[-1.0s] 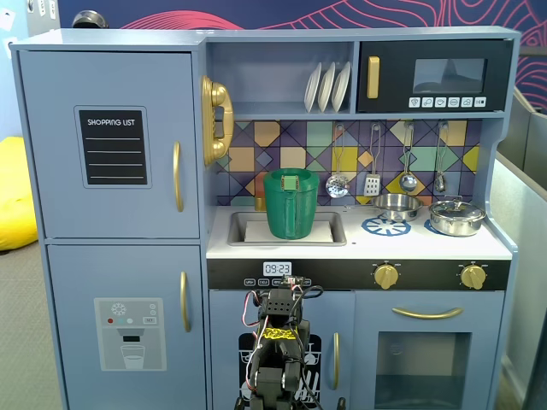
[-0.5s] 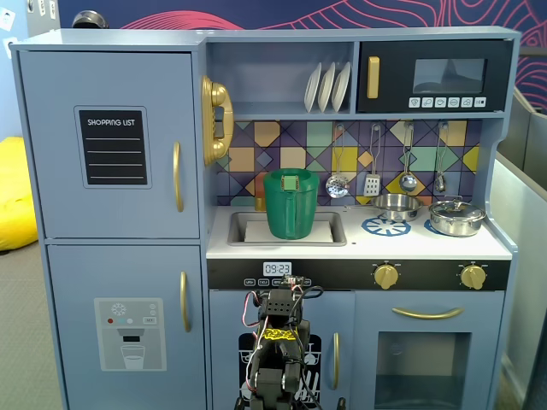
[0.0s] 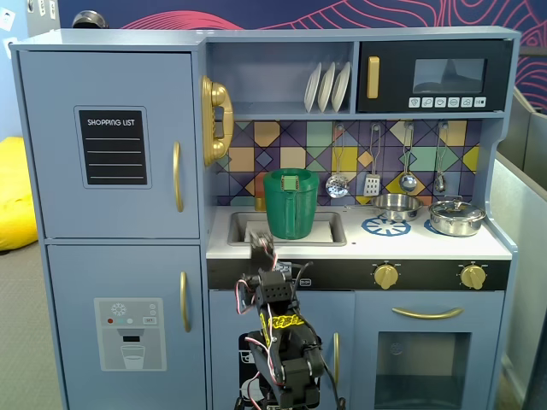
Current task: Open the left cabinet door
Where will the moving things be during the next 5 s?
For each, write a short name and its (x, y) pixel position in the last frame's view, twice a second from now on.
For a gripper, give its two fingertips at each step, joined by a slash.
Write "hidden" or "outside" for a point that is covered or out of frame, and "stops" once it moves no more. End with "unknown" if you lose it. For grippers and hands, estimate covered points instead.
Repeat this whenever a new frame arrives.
blue shopping list cabinet door: (114, 143) (114, 143) (114, 143) (114, 143) (110, 147) (106, 151) (104, 151) (95, 155) (86, 158) stops
gripper: (263, 303)/(262, 303) (220, 205)/(211, 207) (199, 177)/(182, 182) (186, 180)/(170, 184) (148, 184)/(133, 191) (187, 183)/(173, 189) (223, 193)/(212, 196) (165, 202)/(155, 208) (251, 254)/(242, 257) (285, 351)/(277, 351) (284, 365)/(284, 365)

